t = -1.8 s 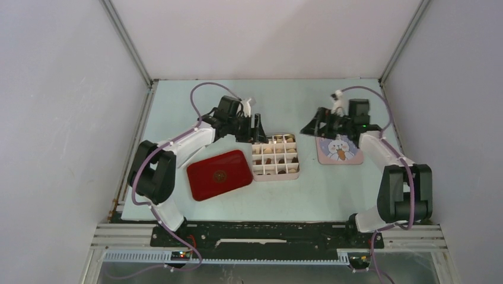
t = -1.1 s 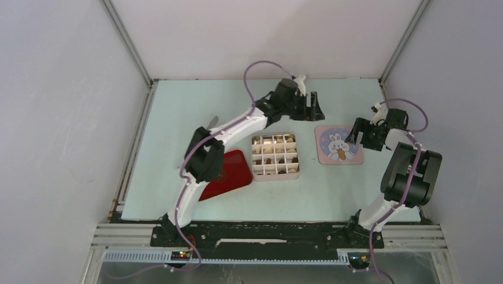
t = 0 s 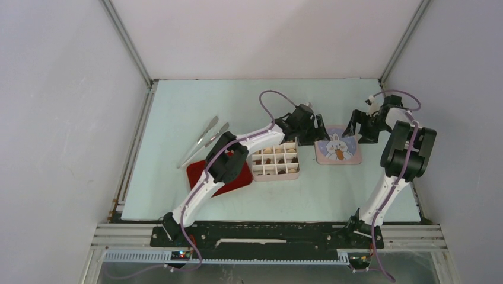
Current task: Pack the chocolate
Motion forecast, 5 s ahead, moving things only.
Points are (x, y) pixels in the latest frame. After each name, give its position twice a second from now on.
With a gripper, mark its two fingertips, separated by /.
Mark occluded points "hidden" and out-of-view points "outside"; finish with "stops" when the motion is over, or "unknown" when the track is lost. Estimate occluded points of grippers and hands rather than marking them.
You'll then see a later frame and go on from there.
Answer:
pink rabbit lid: (337, 145) (336, 146) (334, 147) (336, 149) (339, 151) (338, 147) (337, 141) (333, 133) (337, 133) (344, 136) (343, 138)
robot's left gripper: (314, 144)/(329, 140) (314, 142)/(328, 140) (311, 143)/(325, 142) (318, 135)/(333, 134) (312, 151)/(329, 150) (318, 150)/(335, 143) (315, 146)/(325, 142) (316, 146)/(325, 141) (324, 154)/(333, 148) (320, 149)/(332, 145) (293, 127)/(307, 126)
robot's right gripper: (342, 136)/(357, 142) (343, 138)/(355, 142) (339, 132)/(350, 136) (337, 134)/(349, 139) (349, 149)/(362, 154) (351, 148)/(361, 151) (351, 139)/(359, 141) (349, 127)/(354, 126) (318, 135)/(317, 138) (357, 126)/(358, 132) (360, 130)/(373, 138)

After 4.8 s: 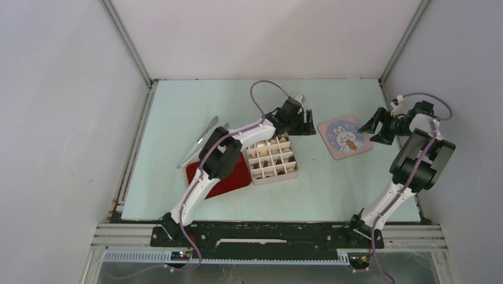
pink rabbit lid: (345, 137) (338, 140) (332, 143) (326, 144) (320, 144) (313, 146) (303, 147) (301, 149) (297, 155) (277, 171) (281, 207)
divided chocolate box: (271, 159) (271, 160) (271, 160) (268, 161) (263, 162) (261, 164) (254, 166) stops
red tray: (219, 174) (219, 174) (219, 174) (216, 176) (213, 178) (210, 179) (202, 182) (199, 183) stops
robot's left gripper: (300, 133)/(314, 132) (303, 132)/(317, 129) (310, 145)/(321, 139) (304, 141)/(317, 138) (301, 140)/(313, 137) (295, 138)/(308, 136) (284, 140)/(297, 138) (283, 144)/(293, 146) (290, 146)/(295, 150) (304, 164)/(304, 164) (262, 152)/(267, 157)
robot's right gripper: (359, 131)/(369, 139) (352, 125)/(367, 129) (339, 137)/(350, 141) (336, 142)/(345, 146) (333, 145)/(341, 149) (329, 150)/(335, 154) (317, 154)/(324, 156) (315, 157)/(323, 158) (318, 158)/(327, 158) (300, 154)/(305, 151) (292, 157)/(296, 153)

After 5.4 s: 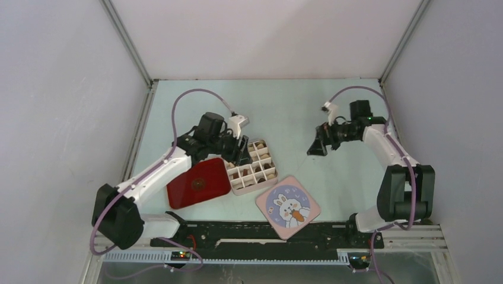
pink rabbit lid: (288, 207) (288, 207) (288, 207) (288, 207) (288, 207) (288, 207) (288, 207) (288, 207) (286, 205) (282, 200) (272, 186)
divided chocolate box: (250, 167) (250, 167) (250, 167) (258, 155) (265, 148) (264, 149) (262, 144) (261, 139) stops
robot's left gripper: (243, 155)/(252, 161) (237, 181)/(248, 186) (230, 194)/(244, 202) (238, 173)/(251, 181) (243, 165)/(256, 174) (221, 161)/(239, 160) (233, 175)/(247, 172) (269, 193)/(274, 208) (309, 197)/(309, 220) (305, 191)/(304, 214) (267, 165)/(272, 187)
robot's right gripper: (308, 153)/(318, 145) (305, 174)/(315, 165) (298, 194)/(307, 185) (296, 191)/(305, 185) (297, 188)/(305, 182) (282, 212)/(282, 203) (271, 180)/(276, 175) (292, 167)/(298, 161) (339, 125)/(354, 124) (340, 125)/(356, 124) (309, 143)/(324, 137)

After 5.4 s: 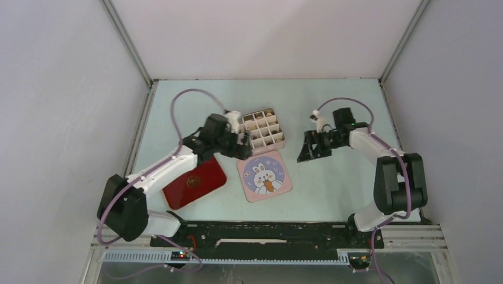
pink rabbit lid: (264, 176) (264, 176) (264, 176) (263, 174) (262, 172) (262, 162) (262, 142) (275, 136) (299, 140) (311, 143) (314, 145)
robot's left gripper: (234, 148)/(252, 154) (237, 175)/(251, 168) (242, 178)/(255, 170) (239, 176)/(253, 171) (240, 175)/(254, 170) (237, 161)/(251, 157) (240, 142)/(253, 137) (240, 128)/(254, 123) (234, 122)/(252, 118) (229, 124)/(247, 121) (232, 123)/(248, 123)
robot's right gripper: (297, 160)/(309, 158) (283, 173)/(293, 173) (275, 169)/(285, 170) (275, 171)/(283, 169) (276, 170)/(284, 167) (274, 157)/(281, 155) (276, 138)/(283, 139) (272, 118)/(279, 119) (274, 115)/(280, 116) (319, 118)/(331, 122) (324, 134)/(336, 139)

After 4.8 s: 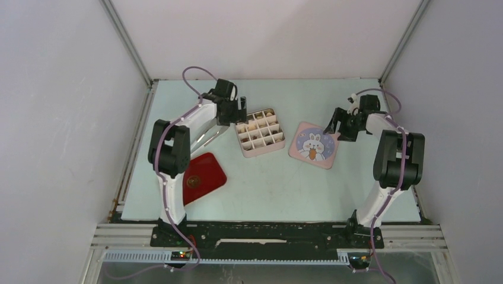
pink rabbit lid: (314, 145) (314, 145) (314, 145) (314, 145) (314, 146) (313, 145) (300, 139) (258, 137) (256, 136) (258, 136) (265, 139)
robot's left gripper: (231, 125)/(247, 122) (236, 107)/(254, 112) (294, 108)/(310, 113) (291, 125)/(307, 126) (294, 136)/(313, 135) (296, 134)/(311, 132) (294, 117)/(310, 115) (257, 119)/(273, 117) (228, 119)/(248, 119) (222, 129)/(236, 126) (232, 132)/(243, 129)
robot's right gripper: (324, 133)/(337, 138) (324, 133)/(337, 138) (329, 140)/(344, 148) (325, 139)/(339, 146) (324, 136)/(339, 144) (324, 137)/(335, 144) (314, 135)/(324, 141) (269, 122)/(277, 126) (270, 119)/(278, 123) (277, 126)/(287, 127) (268, 136)/(274, 137)

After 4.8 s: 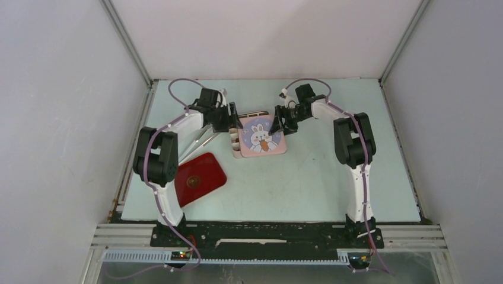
pink rabbit lid: (262, 136) (270, 145) (271, 147) (271, 146) stops
divided chocolate box: (253, 135) (264, 143) (266, 147) stops
robot's left gripper: (229, 130)/(242, 127) (241, 137)/(252, 134) (243, 146)/(255, 145) (237, 134)/(250, 134) (238, 125)/(250, 126) (248, 114)/(258, 116) (245, 111)/(255, 113) (235, 120)/(246, 118) (233, 134)/(243, 130) (242, 148)/(253, 145) (243, 150)/(254, 147)
robot's right gripper: (269, 135)/(277, 136) (276, 142)/(283, 144) (280, 141)/(289, 144) (293, 127)/(304, 130) (291, 158)/(293, 142) (284, 169)/(280, 155) (272, 166)/(269, 157) (273, 171)/(269, 155) (288, 124)/(301, 118) (284, 134)/(289, 133) (283, 136)/(288, 136)

